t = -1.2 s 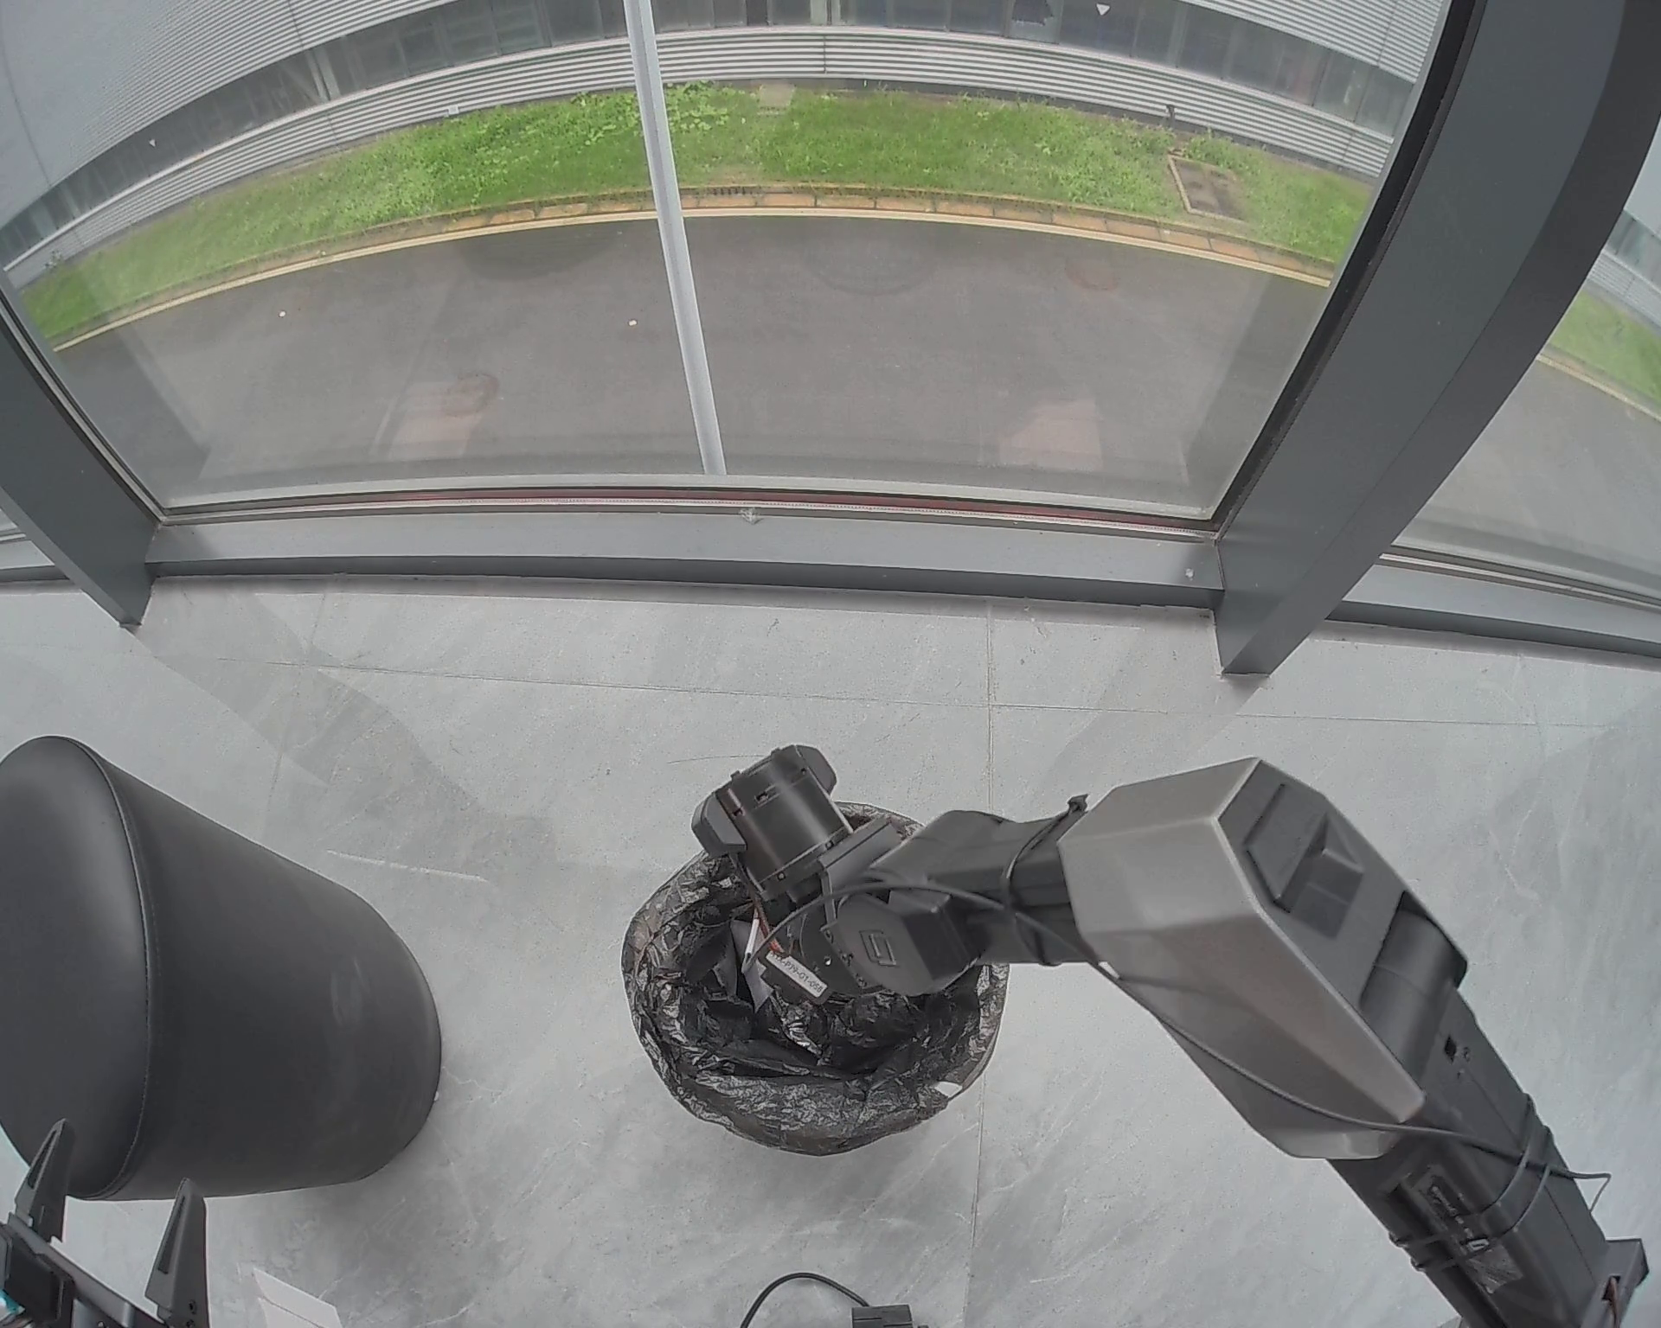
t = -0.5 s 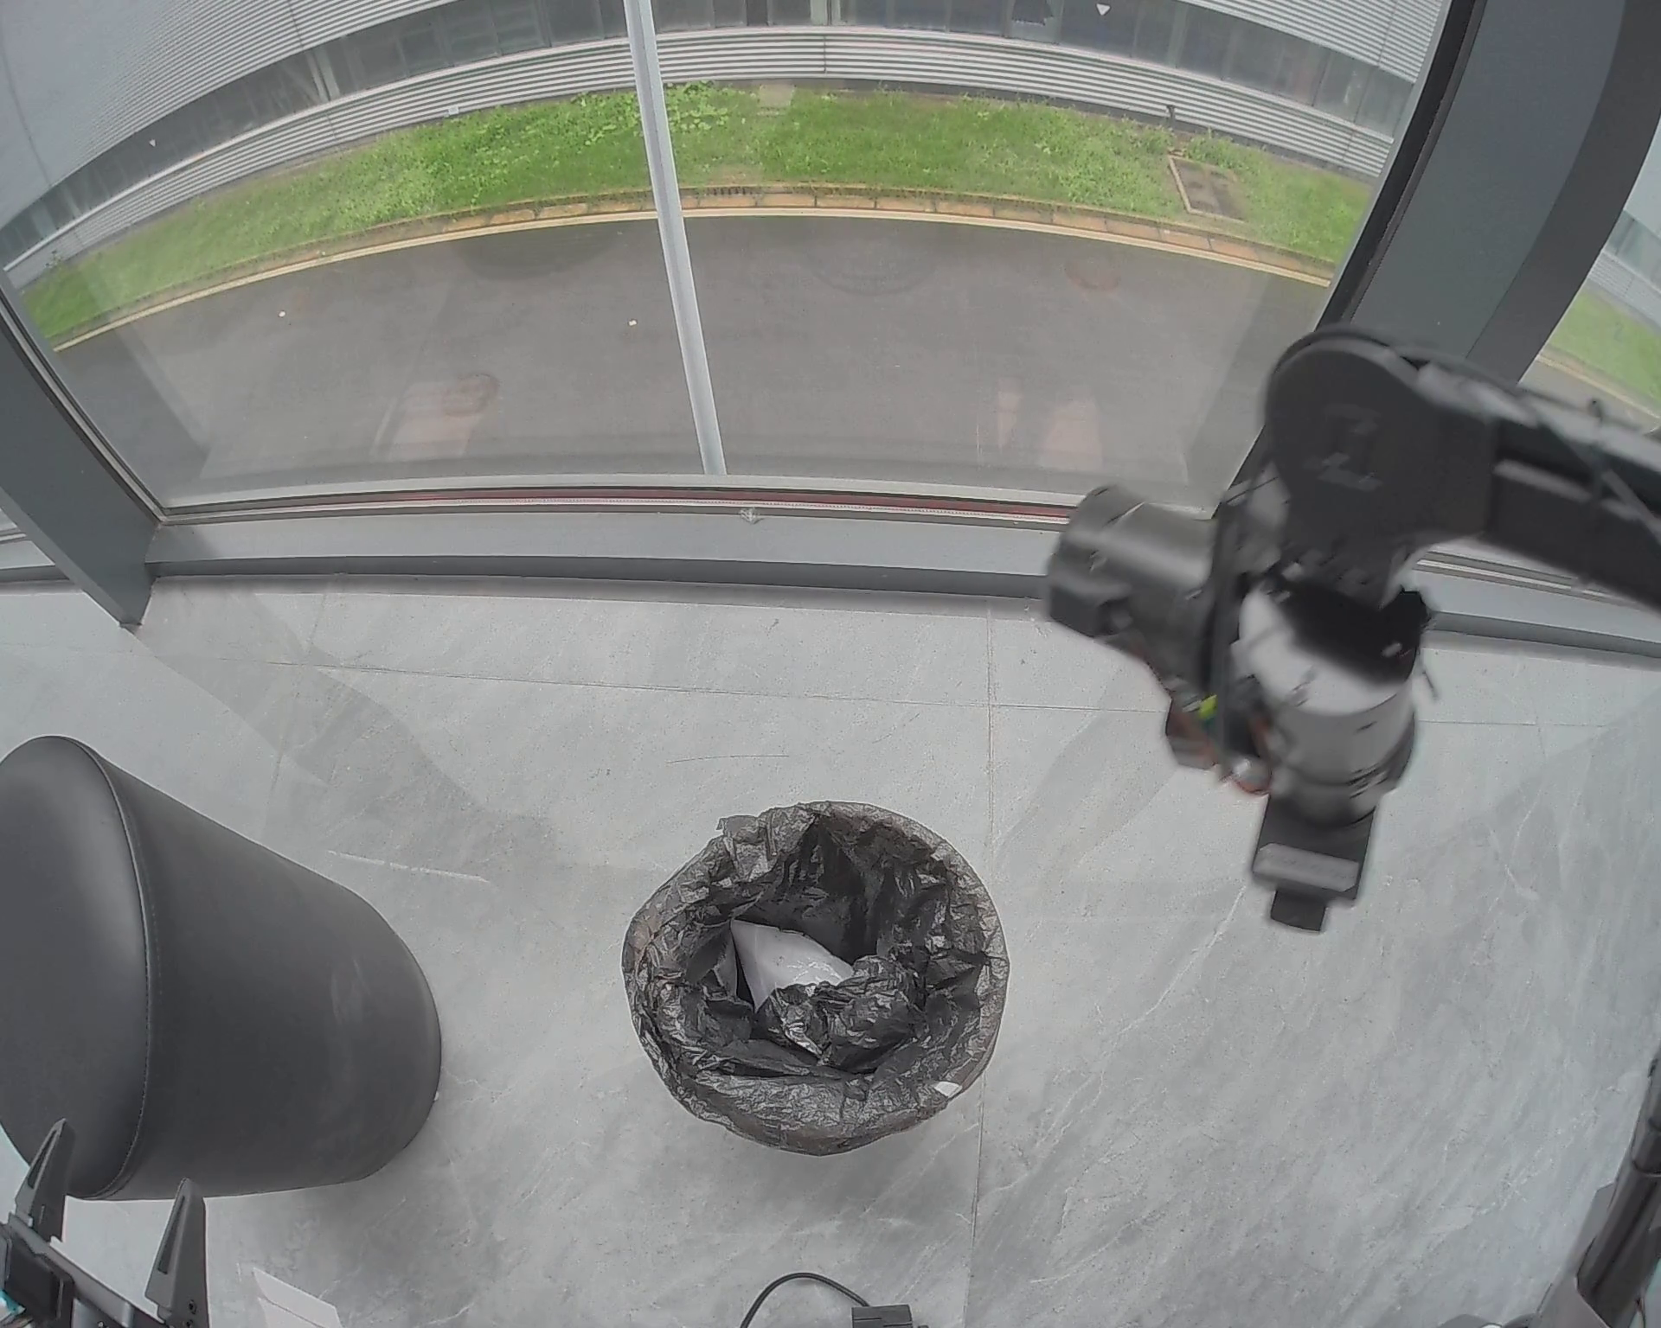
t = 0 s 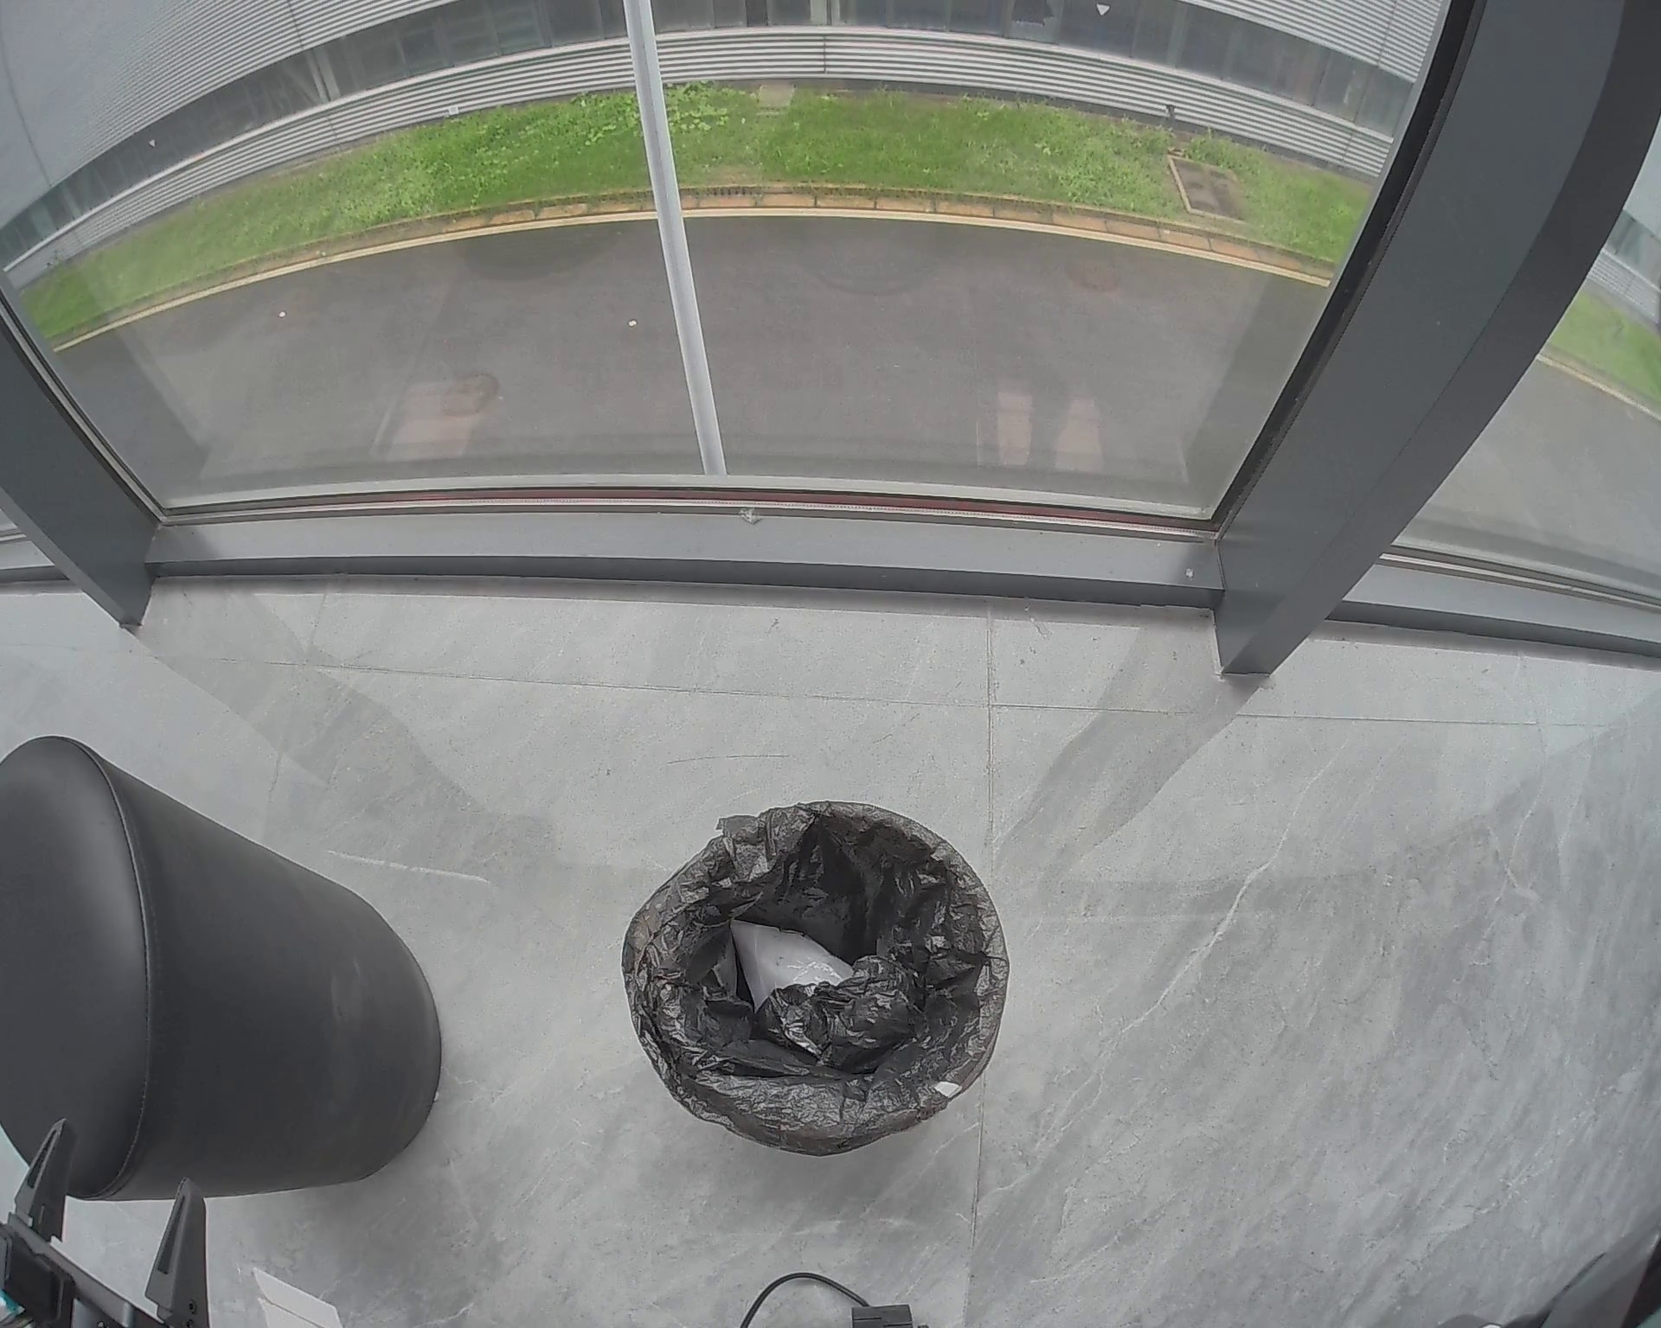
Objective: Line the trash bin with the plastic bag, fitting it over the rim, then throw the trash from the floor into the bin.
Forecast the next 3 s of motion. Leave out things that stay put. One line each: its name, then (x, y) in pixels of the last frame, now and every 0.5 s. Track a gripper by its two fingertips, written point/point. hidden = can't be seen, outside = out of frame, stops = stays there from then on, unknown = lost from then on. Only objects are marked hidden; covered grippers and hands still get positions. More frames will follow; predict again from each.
robot's right gripper: outside outside outside outside (1568, 1113)/(1657, 1047) stops

